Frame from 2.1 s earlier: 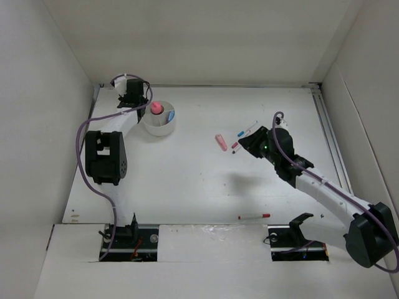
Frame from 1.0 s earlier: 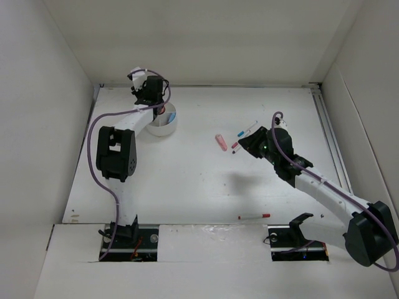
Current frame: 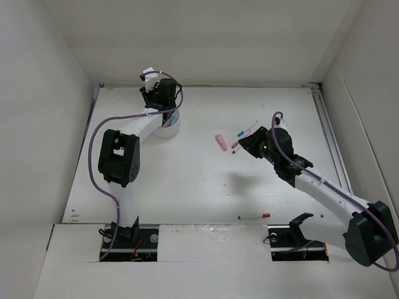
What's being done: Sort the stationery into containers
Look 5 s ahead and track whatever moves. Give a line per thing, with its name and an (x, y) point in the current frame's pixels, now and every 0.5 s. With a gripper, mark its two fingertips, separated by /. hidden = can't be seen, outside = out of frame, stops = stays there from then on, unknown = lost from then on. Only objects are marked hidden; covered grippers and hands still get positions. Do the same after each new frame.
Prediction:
pink mini highlighter: (221, 143) (221, 143) (221, 143) (221, 143) (213, 137) (189, 121) (165, 105) (152, 96) hidden hidden hidden
left gripper: (168, 120)/(164, 121) (200, 132)/(192, 136) (223, 140)/(215, 146) (224, 140)/(217, 145) (215, 135)/(210, 139) (190, 118)/(186, 123) (164, 102)/(161, 106) (147, 99)/(144, 102) (147, 109)/(143, 110) (158, 111)/(154, 113) (167, 114)/(162, 115)

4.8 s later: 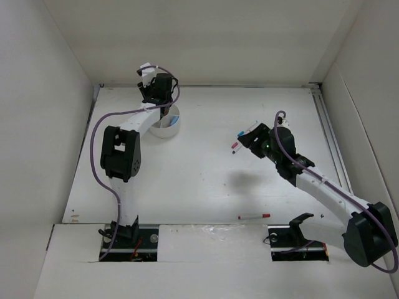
left gripper: (165, 113)/(161, 114) (169, 115)/(164, 116) (172, 117)/(167, 118) (169, 116)/(164, 118) (167, 116)/(163, 118) (168, 117)/(163, 119) (168, 117)/(164, 120) (169, 118)/(164, 121) (169, 119)/(164, 122) stops

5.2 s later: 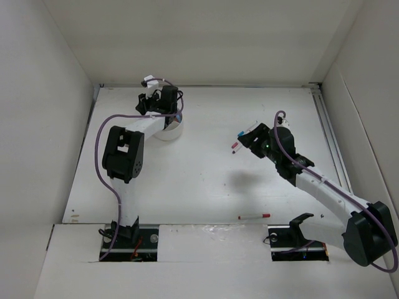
left gripper: (170, 121)/(165, 124) (171, 121)/(166, 125) (168, 120)/(162, 123) (161, 119)/(153, 125) (142, 121)/(129, 137) (142, 123)/(134, 141) (139, 121)/(134, 140) (138, 117)/(133, 134) (137, 110)/(130, 126) (139, 109)/(128, 124) (141, 112)/(130, 126)
right gripper: (238, 138)/(242, 144) (238, 138)/(242, 144) (237, 138)/(241, 144) (236, 139)/(240, 145) (234, 140)/(239, 146) (232, 141)/(237, 147) (228, 143)/(234, 148) (226, 144)/(233, 150) stops

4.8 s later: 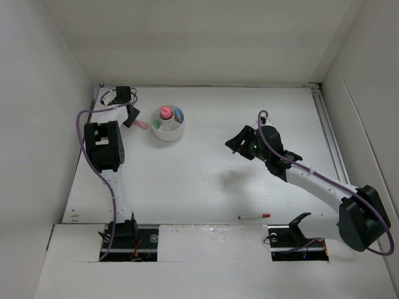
pink mini highlighter: (140, 124) (141, 121) (140, 119) (131, 113) (139, 108) hidden hidden hidden hidden hidden hidden
left gripper: (140, 112)/(129, 127) (142, 111)/(133, 123) (140, 113)/(133, 120) (131, 107)/(126, 113) (145, 104)/(140, 108) (161, 106)/(156, 109) (158, 119)/(153, 121) (158, 122)/(153, 124) stops

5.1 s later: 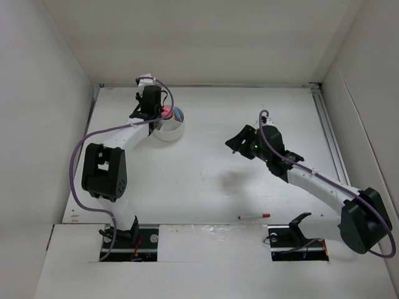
white marker with red cap: (254, 217) (254, 217) (254, 217) (254, 217) (254, 217) (254, 217) hidden hidden hidden (222, 171) (174, 123)
left gripper: (156, 124)/(152, 126) (157, 124)/(151, 127) (167, 136)/(162, 141) (181, 151)/(177, 156) (212, 180)/(209, 185) (257, 219)/(250, 229) (266, 215)/(260, 228) (268, 214)/(263, 225) (260, 203)/(259, 208) (229, 159)/(231, 162) (170, 105)/(173, 111)
right gripper: (225, 143)/(232, 149) (225, 143)/(232, 149) (236, 151)/(244, 158) (245, 161)/(256, 168) (245, 167)/(263, 176) (249, 119)/(256, 126) (260, 120)/(268, 128) (264, 121)/(272, 130) (264, 124)/(273, 132) (264, 128)/(272, 138) (245, 137)/(252, 144)

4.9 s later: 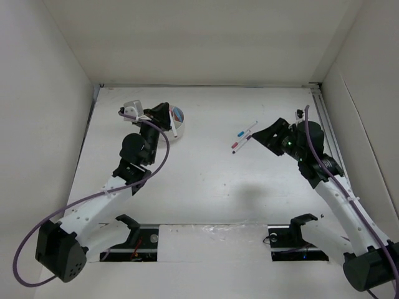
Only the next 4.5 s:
white marker with red cap: (173, 122) (182, 130) (185, 141) (186, 149) (188, 150) (181, 141) (178, 138) (175, 135) (172, 133) (168, 130)
left gripper: (168, 103)/(171, 110) (180, 110)/(183, 116) (186, 122)/(186, 128) (186, 129)/(185, 134) (189, 130)/(188, 135) (175, 128)/(168, 150) (173, 132)/(167, 153) (171, 135)/(167, 156) (170, 138)/(166, 158) (168, 141)/(165, 160)
right gripper: (252, 135)/(259, 142) (209, 148)/(214, 151) (191, 137)/(195, 141) (188, 141)/(190, 144) (186, 141)/(185, 145) (180, 133)/(179, 138) (196, 131)/(197, 137) (211, 129)/(216, 137) (227, 127)/(234, 136) (243, 124)/(253, 136)

